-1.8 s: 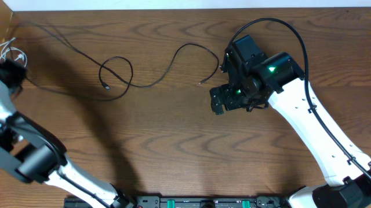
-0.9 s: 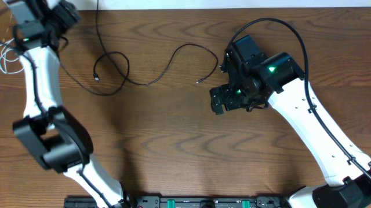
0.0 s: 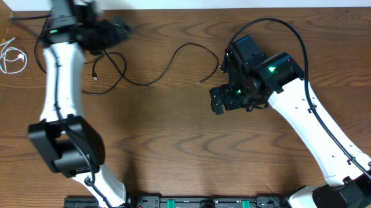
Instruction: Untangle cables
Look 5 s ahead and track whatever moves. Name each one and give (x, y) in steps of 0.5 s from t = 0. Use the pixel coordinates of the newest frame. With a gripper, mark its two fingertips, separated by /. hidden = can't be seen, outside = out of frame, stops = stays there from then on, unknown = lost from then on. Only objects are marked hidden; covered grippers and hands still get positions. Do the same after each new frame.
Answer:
long black cable: (110, 61) (110, 61) (110, 60) (108, 55) (92, 51) (87, 55) (88, 59) (88, 60) (89, 60) (94, 62) (94, 62)
left gripper: (124, 28)/(119, 45) (170, 48)/(167, 62) (171, 57)/(167, 64) (158, 34)/(157, 38) (108, 19)/(109, 23) (74, 39)/(75, 43) (68, 55)/(68, 59) (68, 59)/(68, 63) (75, 54)/(73, 58) (75, 65)/(64, 83) (105, 53)/(94, 70)

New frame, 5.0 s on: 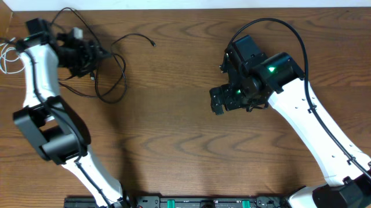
long black cable: (94, 62) (94, 62) (94, 62) (94, 62) (84, 52) (83, 54) (86, 58) (90, 61) (92, 62) stops
left gripper: (105, 53)/(94, 70) (122, 53)/(117, 66) (117, 53)/(114, 61) (111, 53)/(112, 57) (74, 21)/(74, 24) (79, 36)/(80, 39) (93, 48)/(94, 51) (111, 53)/(111, 57) (115, 42)/(115, 45) (114, 40)/(114, 43) (110, 42)/(110, 45)

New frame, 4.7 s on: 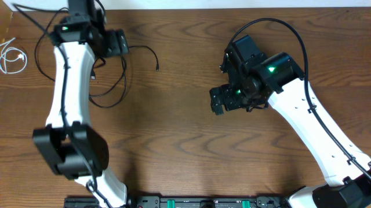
long black cable: (96, 64) (92, 61) (88, 57) (85, 56) (90, 61) stops
left gripper: (115, 44)/(115, 48) (105, 39)/(105, 43) (95, 34)/(96, 37) (85, 37)/(87, 39) (92, 39)/(96, 45) (106, 17)/(110, 35) (157, 70)/(154, 87) (174, 95)/(171, 114) (173, 118)/(172, 137) (164, 136)/(164, 153) (164, 134)/(166, 151)
right gripper: (223, 92)/(226, 107) (223, 92)/(226, 107) (223, 92)/(226, 107) (223, 92)/(226, 107) (223, 92)/(226, 107) (223, 92)/(226, 107) (222, 91)/(225, 106) (252, 85)/(252, 101) (270, 75)/(268, 92) (267, 69)/(264, 86) (257, 81)/(254, 98)

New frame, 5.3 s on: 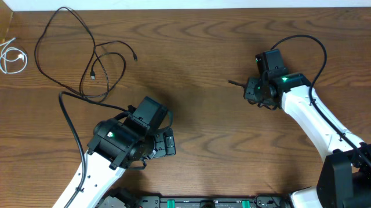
short black cable: (262, 86) (262, 86) (262, 86) (258, 81) (248, 79) (240, 72) (242, 46) (230, 69) (223, 90) (220, 95) (213, 86)
left gripper: (164, 134)/(166, 151) (164, 134)/(166, 151) (164, 134)/(166, 151) (164, 134)/(166, 151) (164, 134)/(166, 151) (164, 134)/(166, 151) (164, 134)/(166, 151) (165, 132)/(167, 149) (171, 124)/(175, 141) (192, 107)/(197, 123) (208, 103)/(212, 115)
right gripper: (258, 83)/(254, 99) (255, 83)/(252, 98) (254, 87)/(252, 96) (254, 80)/(254, 84) (257, 67)/(257, 71) (258, 47)/(257, 51) (245, 16)/(244, 20) (234, 41)/(234, 45) (222, 58)/(222, 62) (212, 57)/(212, 61) (210, 53)/(210, 56)

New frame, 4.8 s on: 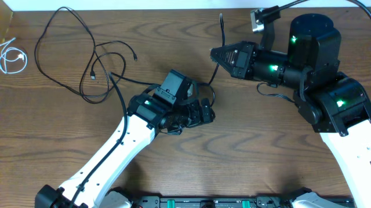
short black cable: (212, 84) (215, 92) (215, 93) (218, 95) (233, 100) (256, 93) (279, 85) (280, 87) (251, 104) (222, 120) (211, 133)
left gripper: (209, 102)/(214, 117) (206, 103)/(209, 111) (203, 105)/(205, 109) (194, 114)/(195, 117) (178, 122)/(179, 125) (165, 121)/(166, 124) (153, 121)/(154, 124) (148, 118)/(150, 121) (156, 112)/(159, 116) (163, 105)/(167, 111) (167, 101)/(173, 113)
right gripper: (210, 53)/(210, 56) (210, 53)/(210, 56) (210, 52)/(210, 55) (225, 54)/(224, 57) (259, 64)/(258, 67) (290, 73)/(290, 77) (321, 82)/(322, 86) (328, 86)/(329, 91) (297, 83)/(299, 90) (267, 79)/(269, 89) (258, 74)/(260, 90)

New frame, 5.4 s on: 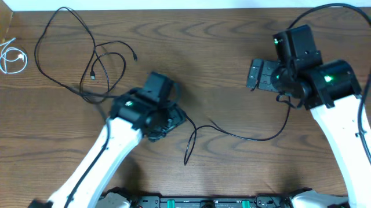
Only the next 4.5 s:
left gripper: (180, 110)/(174, 128) (202, 109)/(198, 125) (205, 114)/(201, 129) (203, 114)/(199, 129) (201, 117)/(198, 128) (200, 120)/(198, 127) (200, 121)/(198, 125) stops
right gripper: (260, 69)/(257, 87) (253, 75)/(252, 92) (242, 86)/(243, 96) (242, 90)/(243, 98) (240, 91)/(241, 98) (239, 91)/(240, 99) stops

